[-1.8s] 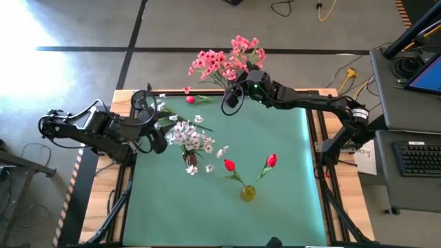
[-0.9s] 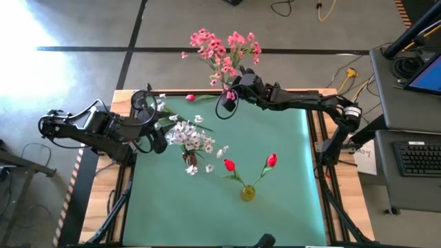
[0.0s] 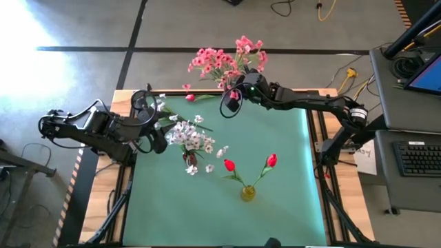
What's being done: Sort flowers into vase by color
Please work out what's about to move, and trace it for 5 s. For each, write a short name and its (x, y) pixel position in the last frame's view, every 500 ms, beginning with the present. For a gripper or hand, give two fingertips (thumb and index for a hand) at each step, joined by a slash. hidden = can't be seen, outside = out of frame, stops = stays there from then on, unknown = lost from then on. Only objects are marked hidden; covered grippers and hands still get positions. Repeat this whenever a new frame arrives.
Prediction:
robot's left gripper: (171, 114)/(176, 124) (171, 114)/(176, 124) (171, 114)/(176, 124) (171, 114)/(176, 124) (171, 114)/(176, 124) (171, 114)/(176, 124) (172, 114)/(177, 123) (173, 102)/(179, 112) (164, 81)/(170, 91) (164, 90)/(166, 100) (158, 87)/(158, 97)
robot's right gripper: (229, 84)/(229, 84) (228, 87)/(232, 83) (230, 88)/(235, 81) (232, 84)/(237, 77) (231, 79)/(236, 72) (232, 75)/(238, 67) (234, 73)/(239, 66) (241, 80)/(246, 72) (253, 85)/(257, 76) (256, 89)/(260, 81) (256, 91)/(261, 83)

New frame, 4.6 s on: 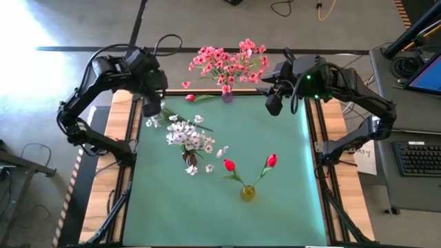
white blossom sprig: (169, 115) (169, 115) (169, 115) (169, 115) (169, 115) (169, 115) (169, 115) (169, 116) (168, 118) (163, 120) (156, 117)
robot's left gripper: (163, 89)/(164, 99) (159, 92)/(160, 101) (170, 104)/(169, 111) (175, 107)/(174, 114) (177, 113)/(177, 120) (179, 115)/(179, 121) (180, 115)/(179, 123) (181, 117)/(180, 125) (179, 121)/(179, 123) (174, 124)/(174, 124) (168, 121)/(168, 121)
robot's right gripper: (256, 90)/(261, 81) (256, 91)/(261, 83) (258, 96)/(261, 88) stops

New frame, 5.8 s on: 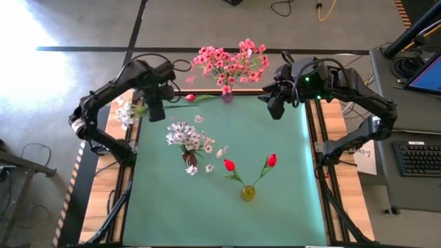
white blossom sprig: (141, 110) (134, 103) (142, 90) (172, 95) (180, 96) (187, 97) (185, 96) (181, 96) (187, 106) (201, 104) (216, 89)
robot's left gripper: (158, 109)/(158, 109) (151, 99)/(151, 99) (157, 84)/(157, 84) (182, 100)/(182, 100) (200, 103)/(200, 103) (203, 107)/(203, 107) (204, 107)/(204, 107) (207, 99)/(206, 104) (200, 104)/(200, 116) (171, 78)/(176, 92) (164, 90)/(166, 104)
robot's right gripper: (258, 98)/(262, 90) (255, 94)/(259, 87) (241, 102)/(243, 92) (239, 89)/(241, 80) (234, 113)/(235, 105) (220, 124)/(221, 113) (219, 125)/(219, 119) (219, 121)/(219, 121) (227, 115)/(227, 115) (243, 106)/(243, 106) (254, 102)/(254, 102)

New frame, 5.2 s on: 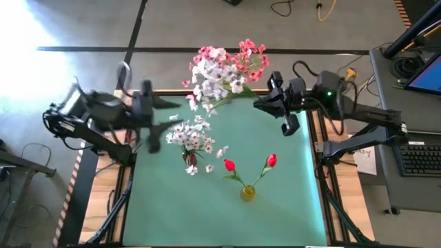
white blossom sprig: (222, 83) (220, 103) (214, 112) (212, 123) (212, 125) (212, 129) (210, 127) (192, 112) (176, 126) (165, 140) (171, 145)
robot's left gripper: (181, 106)/(184, 118) (210, 117)/(214, 129) (225, 114)/(229, 130) (235, 107)/(240, 124) (245, 111)/(247, 125) (247, 116)/(247, 117) (245, 117)/(245, 117) (216, 108)/(216, 108) (172, 119)/(172, 119) (177, 146)/(177, 146) (176, 147)/(176, 147)
robot's right gripper: (254, 104)/(254, 104) (247, 114)/(247, 114) (240, 117)/(240, 116) (239, 120)/(239, 120) (239, 121)/(239, 121) (238, 120)/(238, 120) (237, 121)/(235, 114) (245, 119)/(242, 104) (244, 119)/(242, 104) stops

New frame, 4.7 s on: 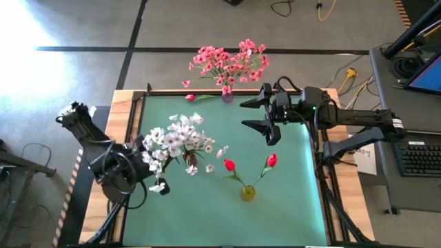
white blossom sprig: (169, 146) (175, 151) (170, 162) (157, 168) (156, 158) (158, 152) (161, 147) (165, 146) (168, 145) stops
robot's left gripper: (179, 151)/(179, 151) (174, 145)/(174, 145) (189, 181)/(189, 181) (177, 158)/(177, 158) (176, 152)/(176, 152) (178, 150)/(178, 150) (177, 146)/(177, 146) (181, 149)/(181, 149) (182, 145)/(182, 145) stops

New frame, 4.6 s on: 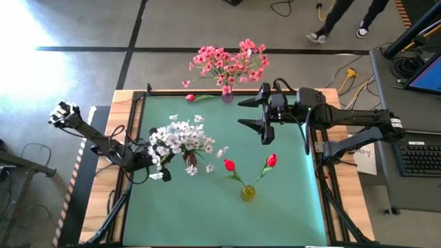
red and pink flower bunch: hidden hidden hidden (139, 9) (55, 21) hidden hidden hidden hidden hidden hidden
hand on the right: outside outside outside (164, 13)/(163, 19) (87, 37)/(86, 43) outside outside outside outside outside outside
robot's right gripper: (238, 119)/(238, 104) (238, 119)/(238, 104) (238, 119)/(238, 104) (238, 119)/(238, 104) (238, 119)/(237, 105) (216, 126)/(216, 112) (196, 137)/(196, 119) (188, 145)/(187, 126) (179, 148)/(178, 129) (180, 147)/(178, 132) (179, 143)/(178, 134)

